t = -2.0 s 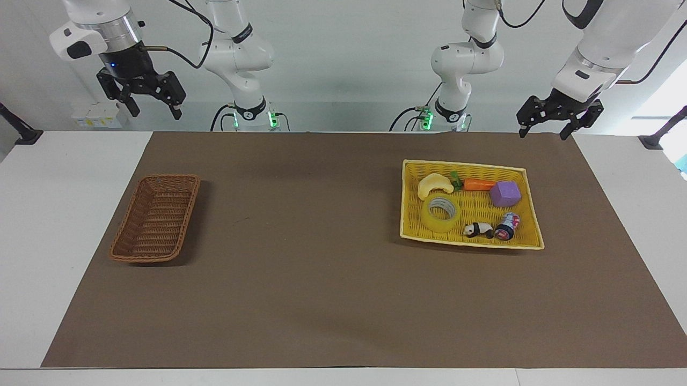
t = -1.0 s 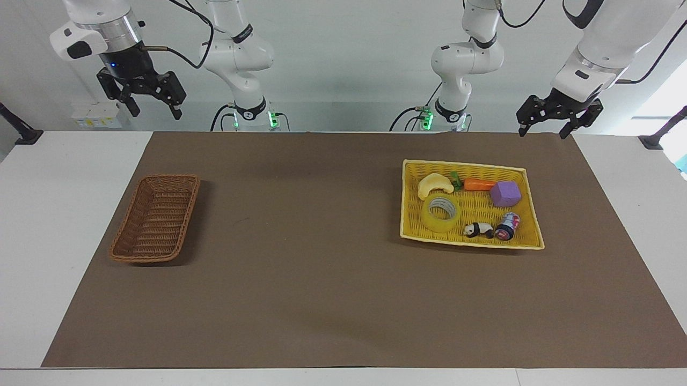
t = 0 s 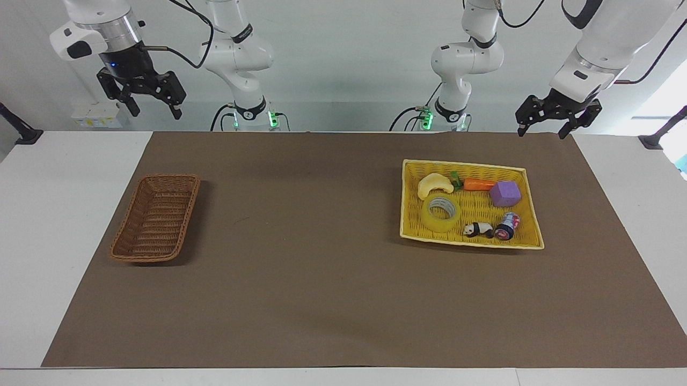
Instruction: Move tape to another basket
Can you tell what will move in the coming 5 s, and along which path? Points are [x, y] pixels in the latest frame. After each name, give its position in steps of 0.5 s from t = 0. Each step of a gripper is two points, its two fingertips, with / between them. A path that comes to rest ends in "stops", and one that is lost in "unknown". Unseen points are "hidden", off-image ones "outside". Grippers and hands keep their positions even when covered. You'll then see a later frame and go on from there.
yellow tape roll: [441, 212] [441, 212] [441, 212] [441, 212] [441, 212] [441, 212] [441, 212] [441, 212] [443, 212] [442, 209] [435, 200]
robot's left gripper: [523, 134]/[561, 136] [519, 134]/[557, 136] [482, 131]/[519, 132] [474, 147]/[511, 148] [469, 177]/[502, 176] [456, 203]/[485, 202] [449, 213]/[473, 212] [448, 212]/[467, 211] [453, 213]/[459, 213] [462, 209]/[469, 208] [451, 202]/[457, 201]

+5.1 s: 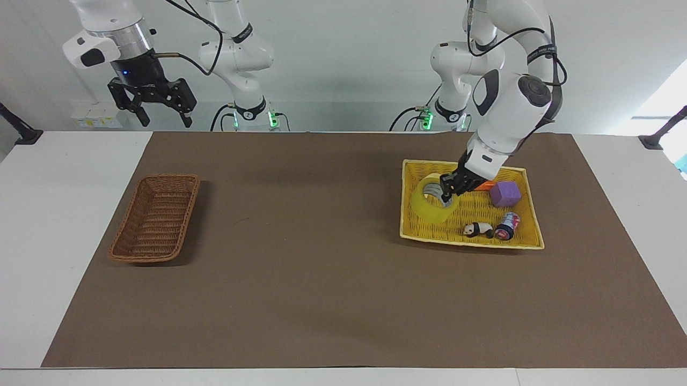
yellow tape roll: [434, 198] [379, 180] [340, 161] [333, 157] [330, 155] [323, 154] [317, 154] [303, 153] [255, 166] [191, 186] [161, 201]
robot's left gripper: [445, 201]/[451, 200] [390, 181]/[396, 181] [352, 164]/[358, 164] [345, 161]/[352, 161] [341, 158]/[348, 158] [335, 156]/[341, 157] [329, 155]/[335, 156] [321, 146]/[340, 149] [349, 150]/[374, 151] [397, 167]/[423, 169] [445, 174]/[477, 178]
robot's right gripper: [148, 123]/[188, 124] [183, 148]/[218, 145] [244, 184]/[275, 178] [273, 168]/[298, 157] [296, 156]/[319, 139] [296, 158]/[319, 141] [304, 156]/[317, 146] [299, 160]/[300, 159] [250, 175]/[250, 175] [187, 192]/[187, 192] [157, 208]/[157, 208]

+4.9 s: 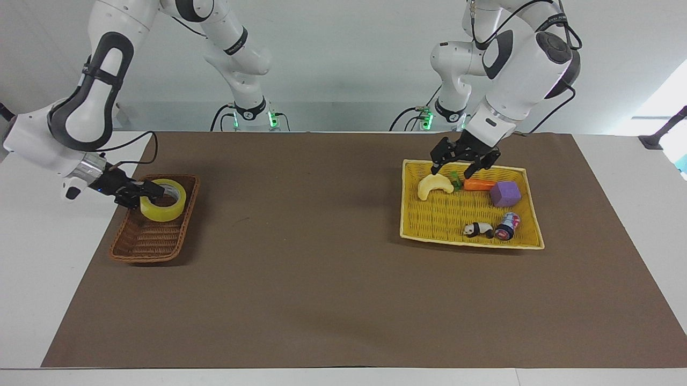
yellow tape roll: [162, 199] [159, 205] [160, 212] [157, 219] stops
robot's left gripper: [434, 173]/[464, 177] [477, 166]/[511, 171] [507, 149]/[544, 154] [511, 144]/[548, 145] [511, 139]/[548, 142] [514, 133]/[552, 136] stops
robot's right gripper: [161, 206]/[161, 206] [156, 211]/[156, 211] [158, 215]/[159, 215] [140, 222]/[158, 216] [117, 243]/[147, 235] [125, 232]/[161, 229] [131, 201]/[169, 204] [118, 154]/[157, 158] [109, 124]/[149, 131] [134, 124]/[170, 131] [135, 123]/[172, 129]

